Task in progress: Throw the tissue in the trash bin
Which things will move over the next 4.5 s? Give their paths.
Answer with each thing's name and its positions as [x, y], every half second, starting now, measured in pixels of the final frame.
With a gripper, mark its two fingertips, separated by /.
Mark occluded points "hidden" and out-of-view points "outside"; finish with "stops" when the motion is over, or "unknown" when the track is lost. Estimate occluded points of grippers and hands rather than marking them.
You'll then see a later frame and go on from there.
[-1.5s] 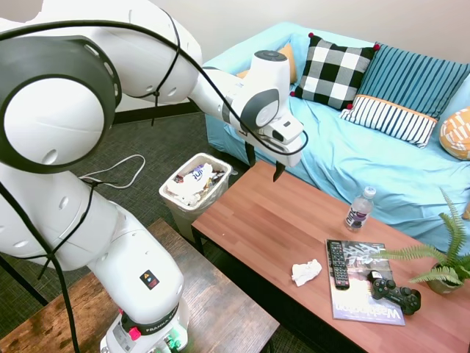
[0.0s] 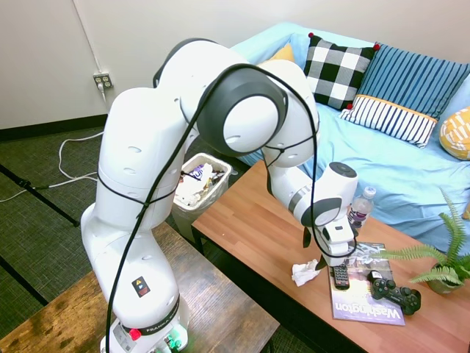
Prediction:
crumpled white tissue: [306, 272] [306, 272] [306, 272] [305, 270] [308, 265] [303, 194] [259, 153] [231, 142] [216, 148] [204, 152]
robot gripper: [305, 248]/[316, 270] [304, 253]/[315, 273] [303, 257]/[313, 277] [305, 263]/[309, 275] [308, 262]/[311, 266] [302, 189]/[305, 194] [258, 151]/[261, 154] [230, 140]/[233, 142] [215, 144]/[218, 146] [203, 148]/[206, 149]

